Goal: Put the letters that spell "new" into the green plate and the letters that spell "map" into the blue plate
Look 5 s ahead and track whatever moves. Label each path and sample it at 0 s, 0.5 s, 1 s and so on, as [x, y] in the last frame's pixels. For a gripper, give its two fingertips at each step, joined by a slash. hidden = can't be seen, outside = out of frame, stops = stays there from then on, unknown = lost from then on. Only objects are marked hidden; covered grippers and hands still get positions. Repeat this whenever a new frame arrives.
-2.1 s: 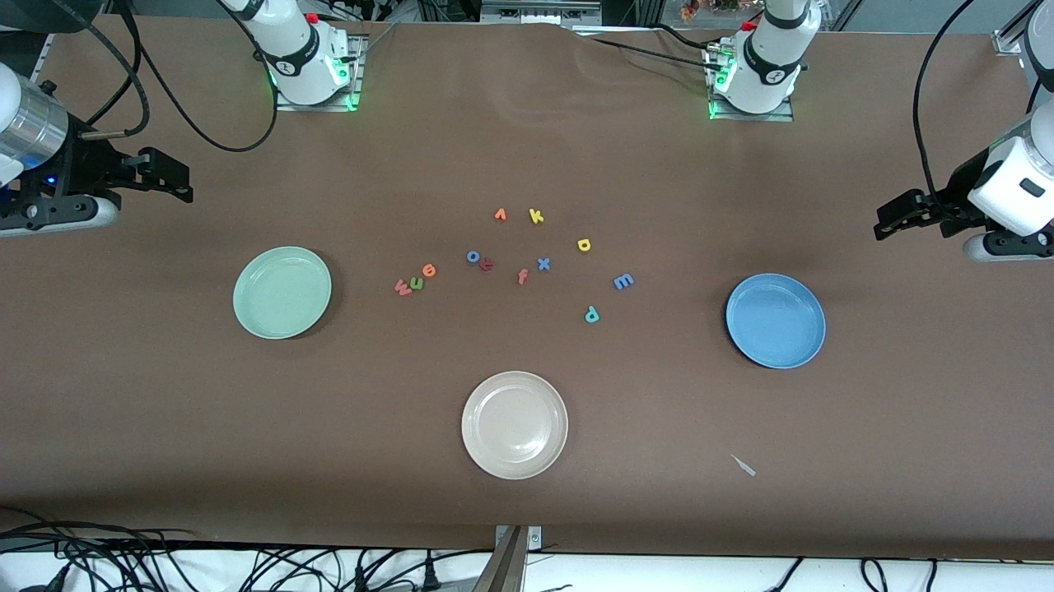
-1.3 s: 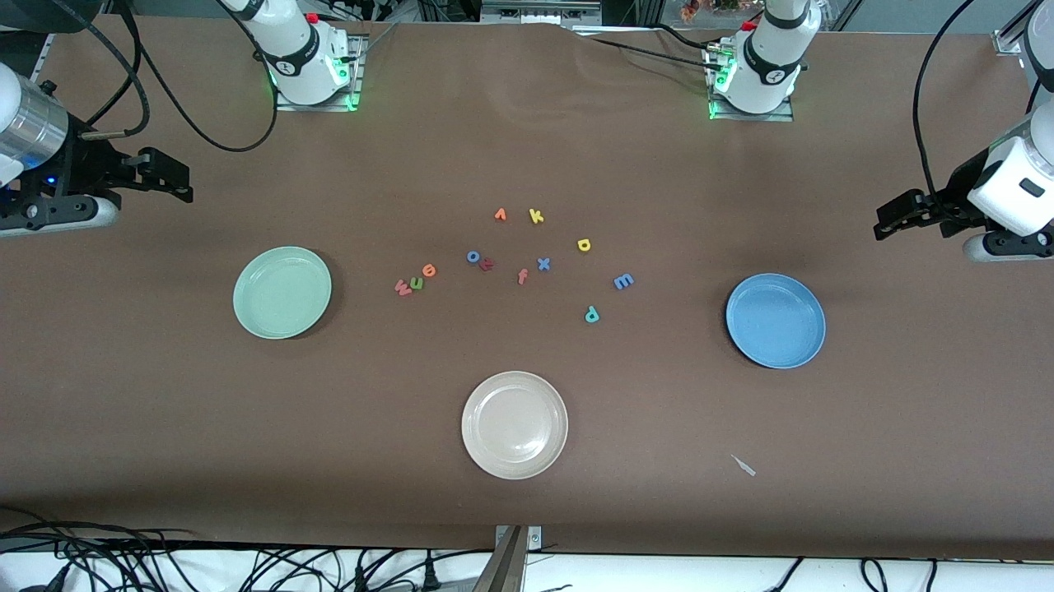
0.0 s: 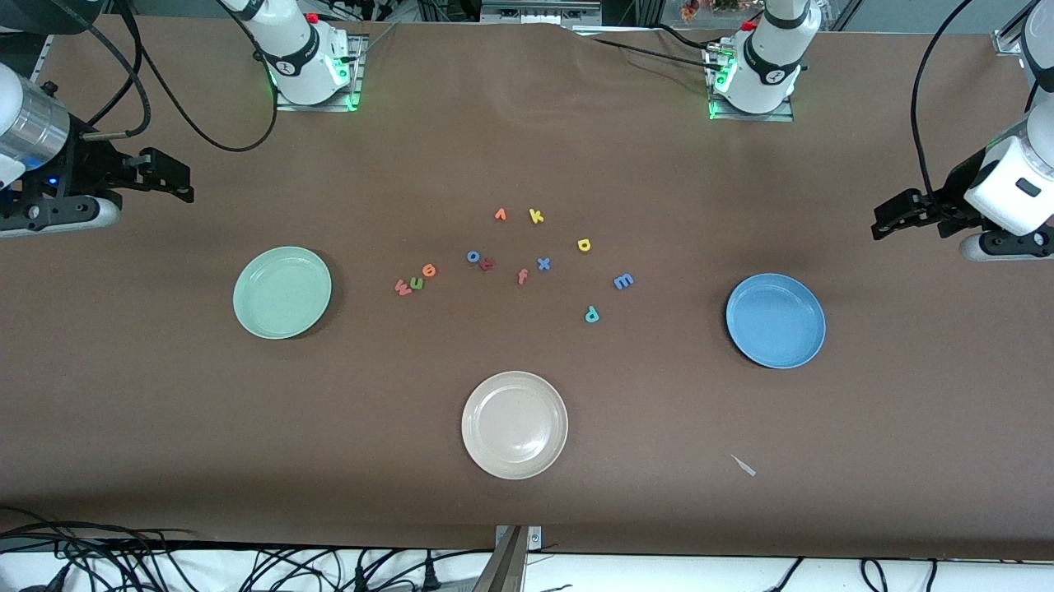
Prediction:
robot's left gripper: [875, 233]/[937, 231] [872, 233]/[934, 231] [848, 248]/[908, 248] [722, 251]/[777, 252] [618, 248]/[666, 244] [576, 235]/[617, 228] [563, 243]/[600, 235] [567, 248]/[598, 241] [575, 248]/[592, 245] [581, 252]/[592, 249] [616, 263]/[629, 261]
robot's right gripper: [125, 204]/[189, 197] [132, 206]/[196, 199] [177, 228]/[236, 219] [250, 243]/[305, 239] [308, 249]/[356, 256] [357, 261]/[397, 279] [382, 274]/[415, 294] [382, 282]/[414, 301] stops

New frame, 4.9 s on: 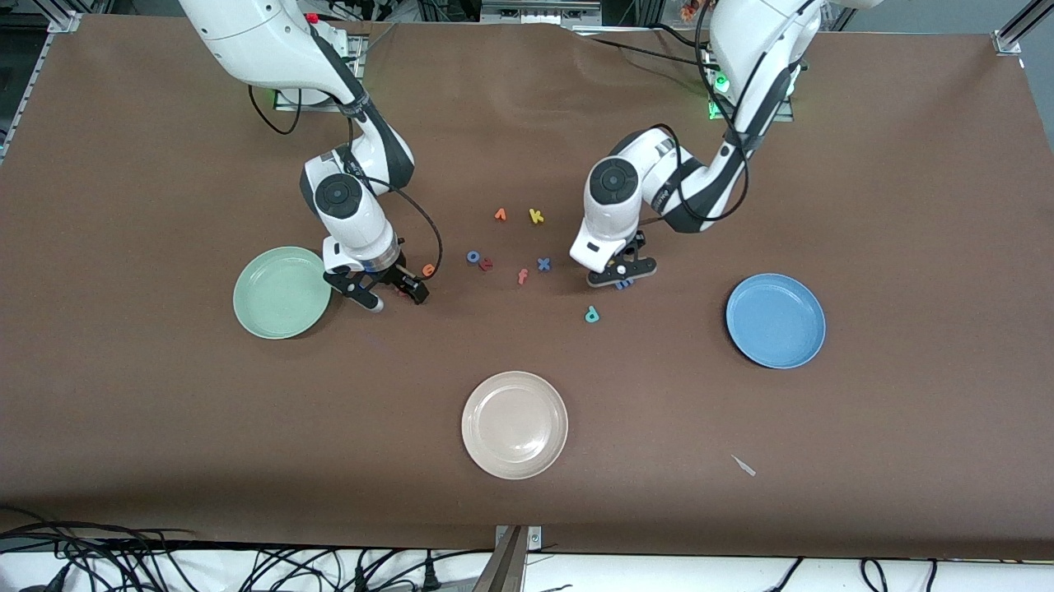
robot's left gripper: [604, 261]/[616, 258] [671, 278]/[684, 278] [740, 295]/[753, 300] [751, 302]/[772, 311] [711, 304]/[755, 313] [629, 309]/[674, 308] [587, 308]/[629, 301] [575, 319]/[614, 309] [572, 321]/[602, 312] stops
robot's right gripper: [388, 283]/[417, 301] [392, 287]/[414, 301] [398, 291]/[412, 300] [391, 292]/[405, 300] [327, 294]/[345, 300] [273, 290]/[291, 294] [277, 286]/[301, 291] [312, 280]/[340, 288] [377, 267]/[403, 279] [402, 269]/[429, 278] [404, 272]/[431, 280]

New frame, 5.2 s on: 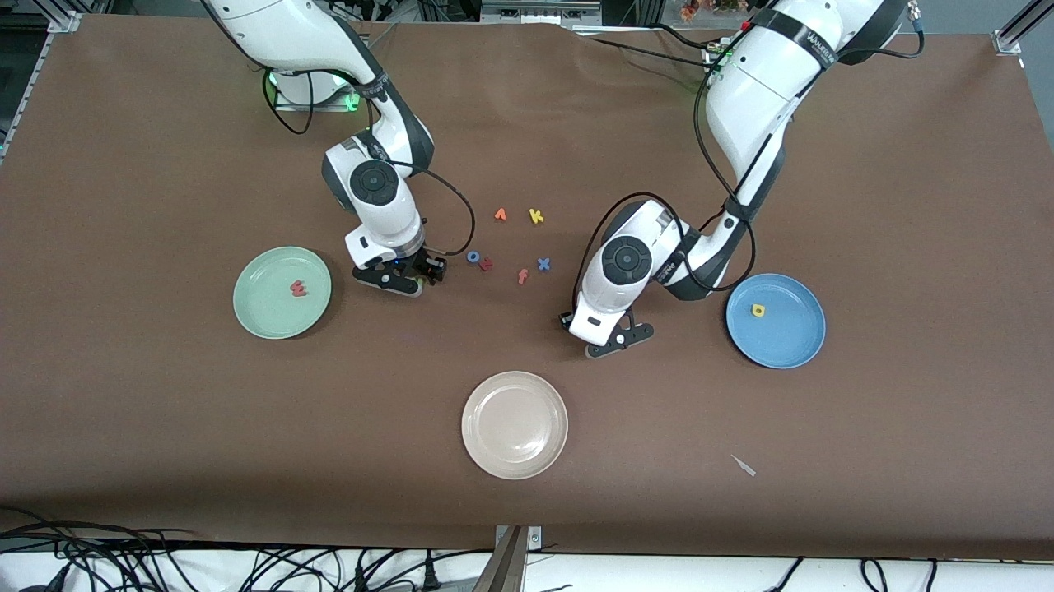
green letter n: [417, 283] [417, 283] [417, 283] [417, 283] hidden hidden hidden [267, 299] hidden [267, 299] [267, 299]
robot's left gripper: [576, 325]/[597, 318] [576, 325]/[597, 317] [578, 324]/[597, 317] [581, 320]/[593, 316] [586, 317]/[598, 313] [648, 319]/[662, 317] [721, 317]/[735, 319] [747, 316]/[760, 319] [735, 305]/[769, 315] [686, 293]/[728, 307] [629, 280]/[668, 301]
robot's right gripper: [404, 274]/[432, 281] [404, 276]/[430, 283] [402, 280]/[426, 285] [408, 283]/[420, 285] [387, 288]/[399, 290] [307, 290]/[320, 290] [248, 293]/[261, 292] [245, 293]/[273, 290] [306, 284]/[337, 285] [367, 270]/[398, 277] [407, 270]/[434, 283]

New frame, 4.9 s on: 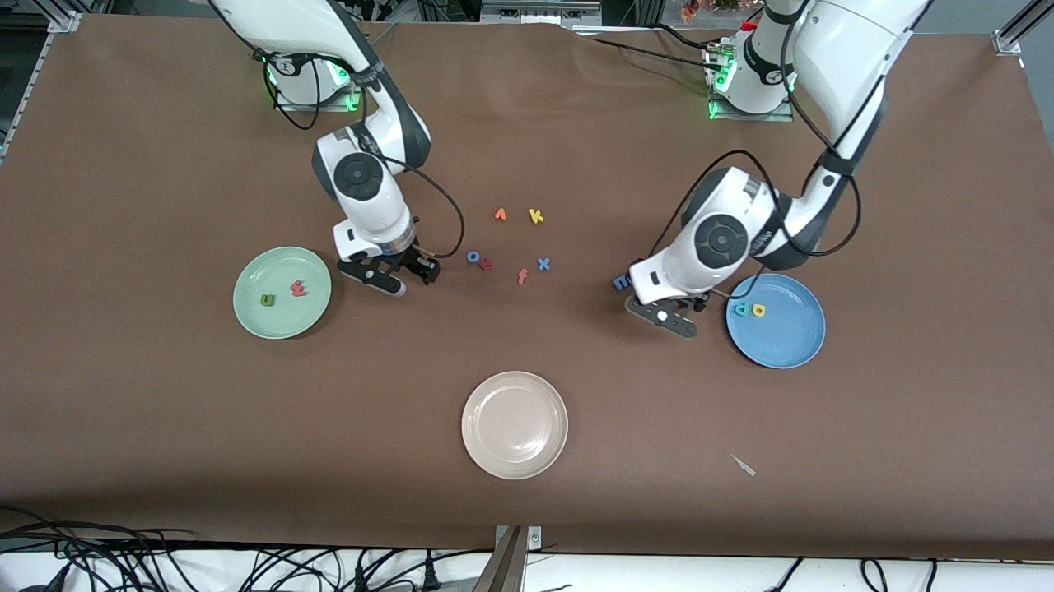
orange letter e: hidden hidden [428, 270] hidden hidden hidden [287, 263] stops
blue letter m: [622, 281] hidden hidden hidden hidden hidden hidden hidden hidden hidden [776, 314]
robot's left gripper: [638, 283]/[678, 303] [621, 276]/[657, 300] [611, 268]/[645, 293] [609, 269]/[641, 293] [616, 278]/[636, 292] [620, 283]/[630, 289] [635, 289]/[646, 295] [715, 298]/[726, 306] [768, 302]/[783, 313] [801, 295]/[843, 320] [826, 295]/[881, 307]
robot's right gripper: [399, 269]/[427, 281] [415, 272]/[440, 285] [423, 272]/[441, 281] [422, 276]/[433, 281] [336, 281]/[349, 284] [260, 275]/[274, 275] [261, 264]/[276, 264] [250, 264]/[283, 265] [246, 263]/[287, 265] [207, 252]/[258, 253] [166, 242]/[229, 238]

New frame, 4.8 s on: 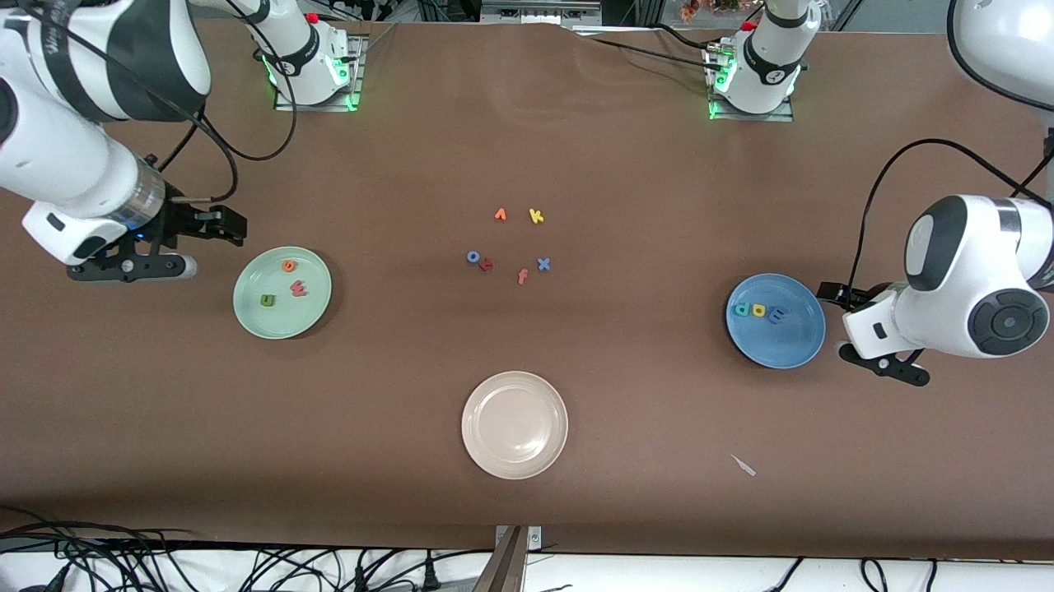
robot's left gripper: [827, 295]/[879, 313] [843, 279]/[902, 287] [885, 222]/[951, 225] [906, 210]/[971, 211] [917, 203]/[983, 203] [912, 204]/[978, 209] [904, 205]/[971, 211] [904, 206]/[970, 212] stops
robot's right gripper: [176, 242]/[237, 240] [160, 233]/[224, 228] [144, 228]/[206, 222] [138, 220]/[200, 215] [129, 207]/[192, 203] [118, 197]/[181, 194] [107, 181]/[172, 177] stops

